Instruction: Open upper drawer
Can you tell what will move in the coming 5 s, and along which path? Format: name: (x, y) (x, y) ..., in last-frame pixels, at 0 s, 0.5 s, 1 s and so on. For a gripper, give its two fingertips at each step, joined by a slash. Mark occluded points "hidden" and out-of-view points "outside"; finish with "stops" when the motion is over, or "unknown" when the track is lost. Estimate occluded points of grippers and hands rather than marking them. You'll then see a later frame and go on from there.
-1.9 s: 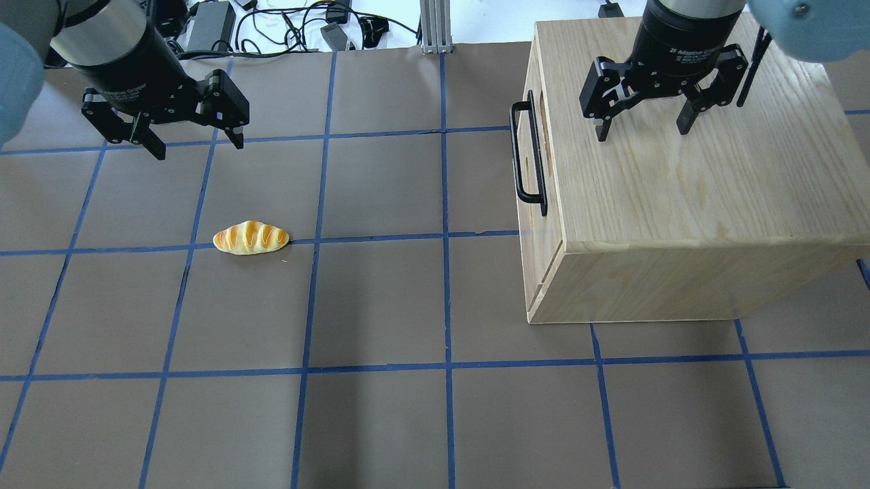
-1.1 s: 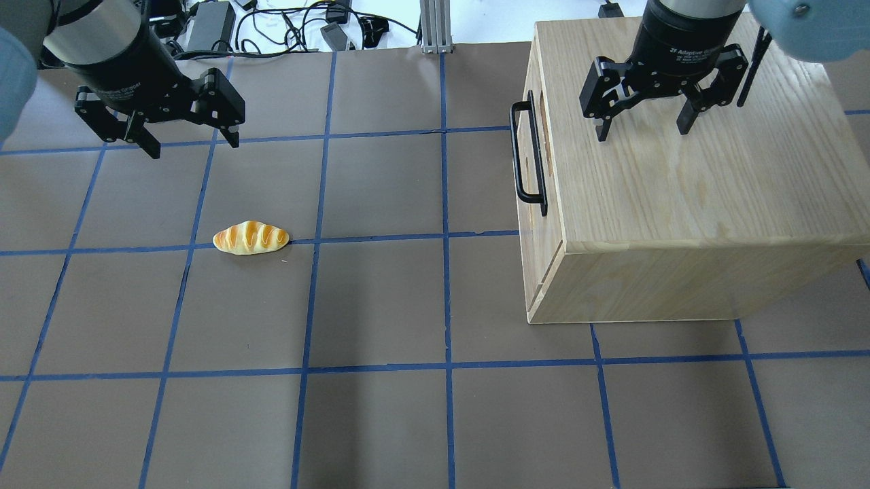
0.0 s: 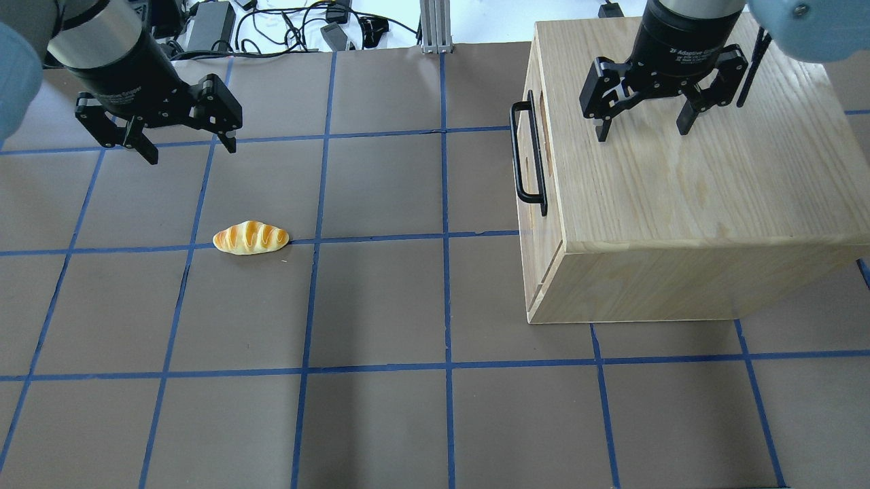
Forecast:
robot's left gripper: (158, 158)/(230, 148) (197, 147)/(264, 131) (285, 136)/(347, 110) (373, 138)/(428, 101) (434, 150)/(486, 111) (457, 166)/(509, 129) (467, 174)/(519, 138) (474, 182)/(525, 147) (473, 183)/(524, 150) (458, 177)/(511, 148) (447, 168)/(499, 137)

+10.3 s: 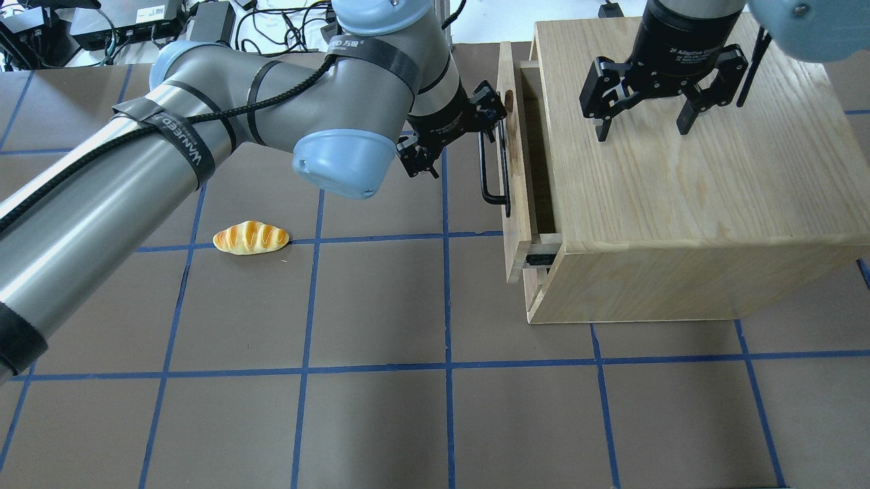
wooden upper drawer with black handle: (525, 160) (522, 161) (517, 162) (512, 162) (510, 162) (510, 162) (510, 162) (509, 162) stops
robot's left gripper: (434, 169)/(484, 137) (425, 165)/(475, 133) (418, 165)/(469, 134) (407, 160)/(458, 131) (388, 153)/(438, 124) (383, 150)/(435, 121) (396, 157)/(448, 125) (402, 167)/(453, 135) (402, 168)/(453, 137) (395, 164)/(447, 135) (388, 162)/(440, 134)

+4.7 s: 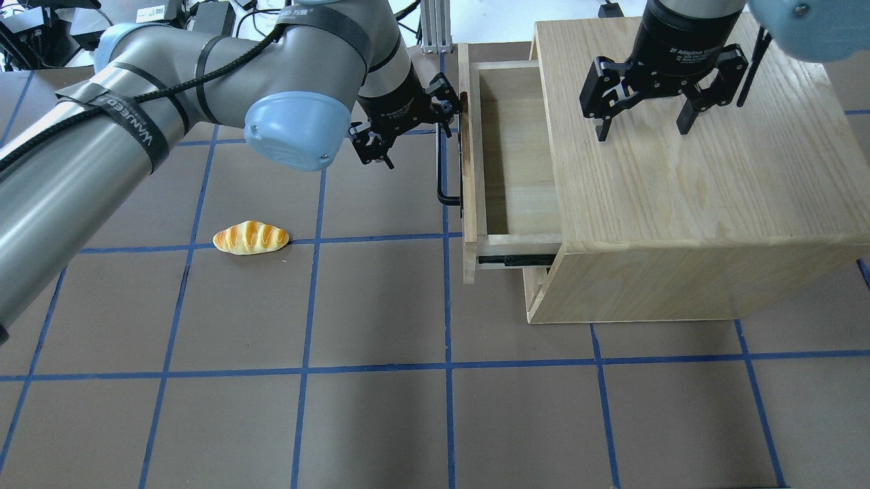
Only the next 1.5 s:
robot's left gripper: (393, 163)/(444, 135) (385, 160)/(437, 132) (372, 154)/(428, 126) (267, 113)/(330, 93)

